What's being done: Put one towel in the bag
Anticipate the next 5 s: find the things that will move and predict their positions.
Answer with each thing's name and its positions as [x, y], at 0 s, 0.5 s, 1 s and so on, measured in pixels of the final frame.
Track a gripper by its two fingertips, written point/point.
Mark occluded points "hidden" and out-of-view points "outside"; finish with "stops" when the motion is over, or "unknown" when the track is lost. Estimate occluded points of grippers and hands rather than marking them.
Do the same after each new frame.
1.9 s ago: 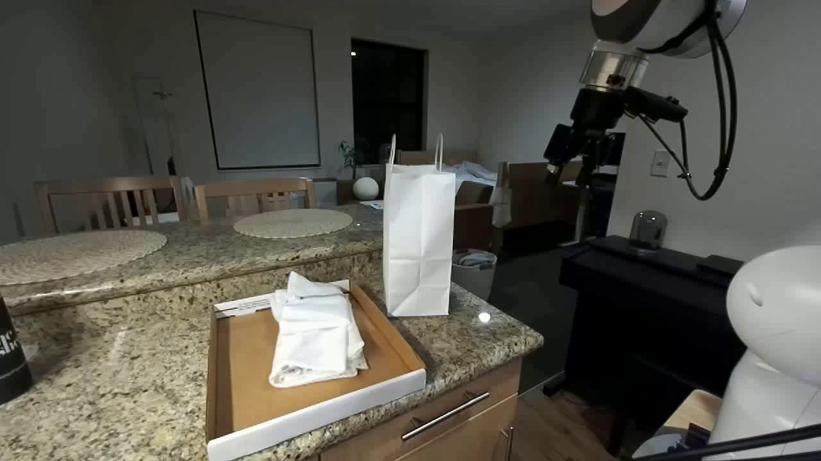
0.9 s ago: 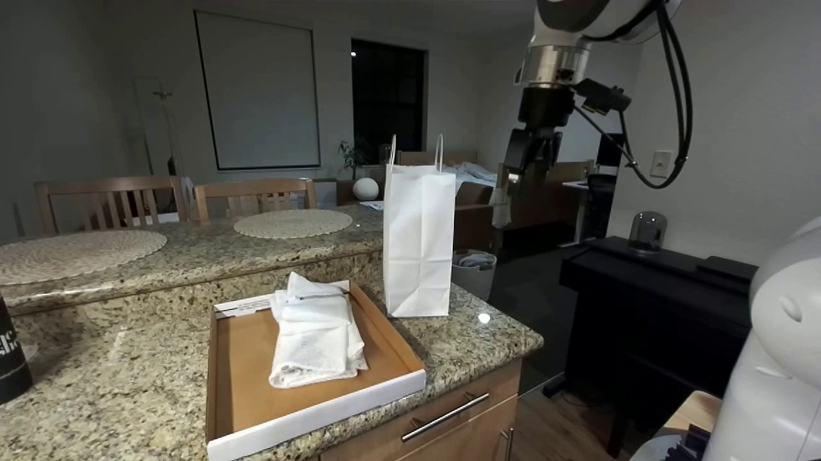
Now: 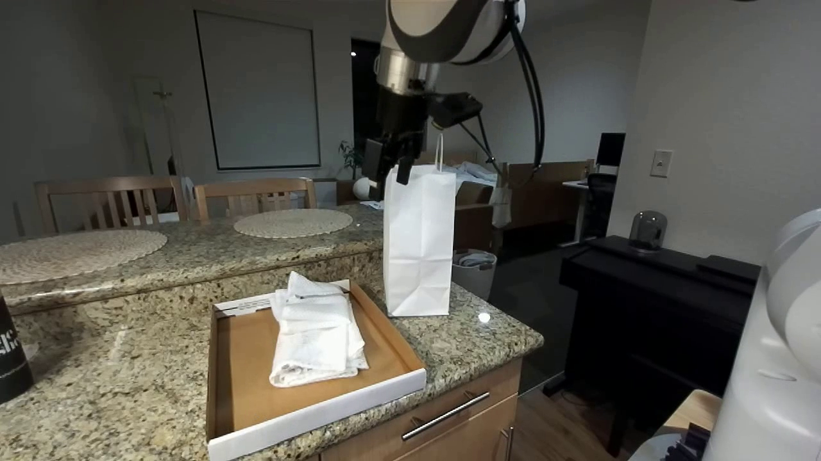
crumpled white paper towel: [312, 307] [312, 307] [312, 307] [312, 307] [312, 307] [313, 307] [316, 307] [319, 305] [322, 296] [322, 270] [335, 333]
gripper: [402, 184]/[377, 200] [399, 191]/[372, 207] [355, 223]/[329, 243] [324, 267]/[300, 289] [317, 299]/[299, 328] [318, 299]/[305, 330] [316, 309]/[307, 328] [321, 317]/[320, 321] [323, 305]/[321, 308] [330, 255]/[329, 257] [341, 186]/[339, 187]

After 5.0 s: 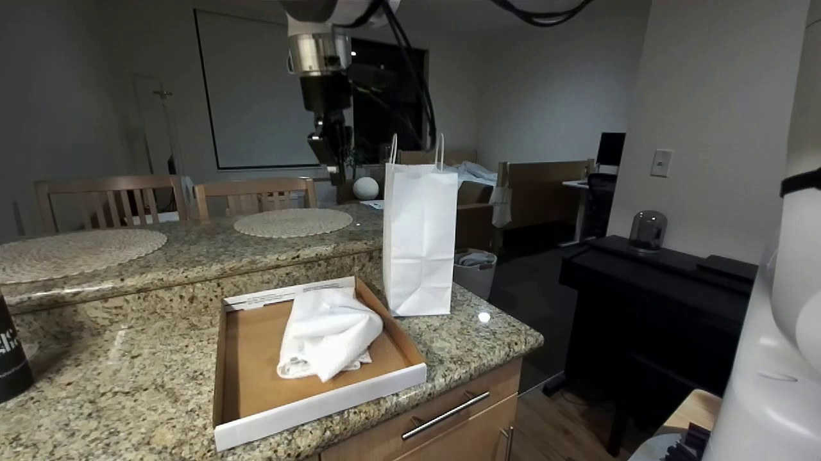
crumpled white paper towel: [335, 333] [336, 335] [336, 336] [336, 336] [337, 336] [339, 338] [340, 337] [340, 330] [335, 288] [330, 193] [362, 95]
gripper: [341, 186]/[339, 187] [347, 211]/[343, 214] [360, 293]/[351, 305] [343, 307]/[333, 335] [354, 326]/[346, 353] [363, 331]/[357, 357] [357, 340]/[353, 353] [358, 350]/[357, 351] [350, 298]/[349, 298] [345, 188]/[344, 188] [384, 92]/[383, 92]

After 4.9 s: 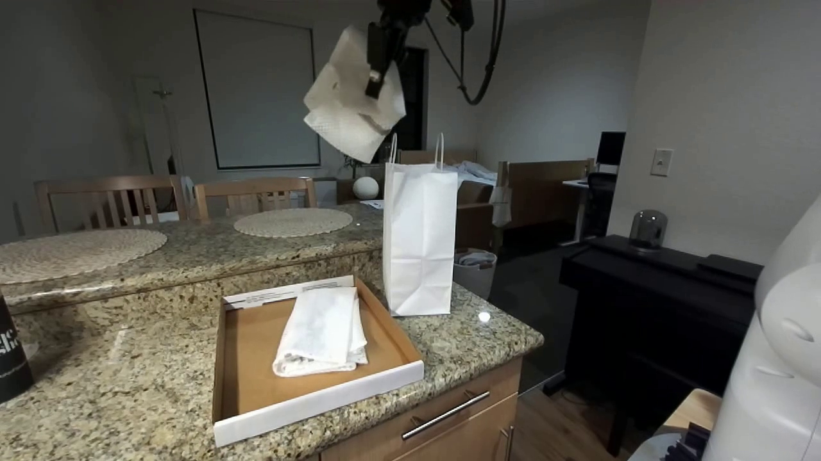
crumpled white paper towel: [354, 99] [416, 74] [424, 85] [418, 104] [414, 126] hidden hidden hidden hidden hidden hidden
gripper: [375, 100]/[373, 100] [439, 72]/[437, 71] [422, 75]/[420, 74] [412, 98]/[409, 97] [416, 118]/[414, 117] [424, 134]/[412, 127] [441, 123]/[415, 106] [437, 129]/[407, 119] [441, 160]/[413, 159] [456, 170]/[420, 163] [461, 174]/[424, 165]

